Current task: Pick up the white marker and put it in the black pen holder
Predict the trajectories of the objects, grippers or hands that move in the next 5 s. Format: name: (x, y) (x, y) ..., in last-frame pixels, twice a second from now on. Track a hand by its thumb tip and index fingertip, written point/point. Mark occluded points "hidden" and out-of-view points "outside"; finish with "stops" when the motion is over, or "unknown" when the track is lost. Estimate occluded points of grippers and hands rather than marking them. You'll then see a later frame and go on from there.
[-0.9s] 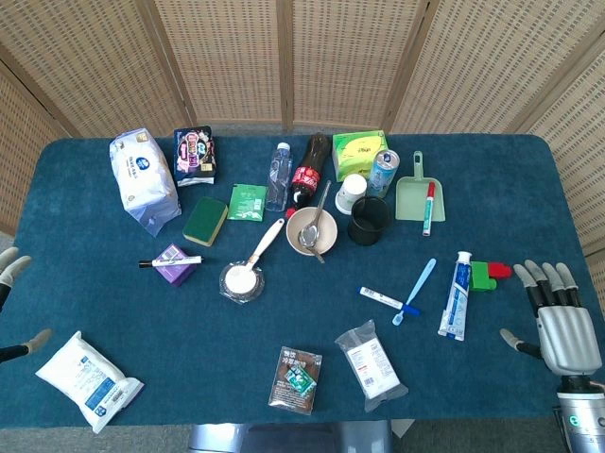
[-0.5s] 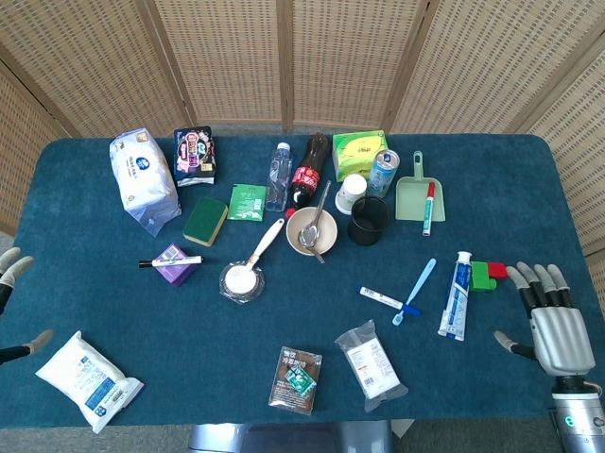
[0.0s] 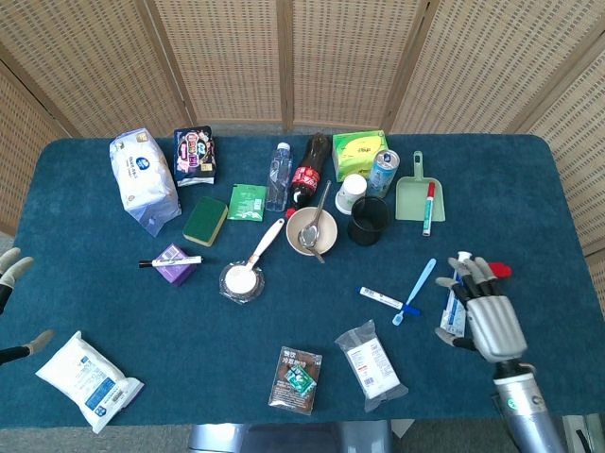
white marker with blue cap: (389, 301) (389, 301) (389, 301) (389, 301) (389, 301) (389, 301) (389, 300) (387, 290) (386, 257) (393, 215) (403, 207)
right robot hand: (437, 329)/(437, 280) (395, 317)/(392, 286) (369, 317)/(363, 289) (368, 312)/(363, 284) (373, 310)/(370, 284) (385, 309)/(384, 288) (386, 305)/(386, 291) (384, 295)/(384, 283) (386, 263)/(385, 250) (389, 222)/(385, 209) (393, 214)/(388, 203)

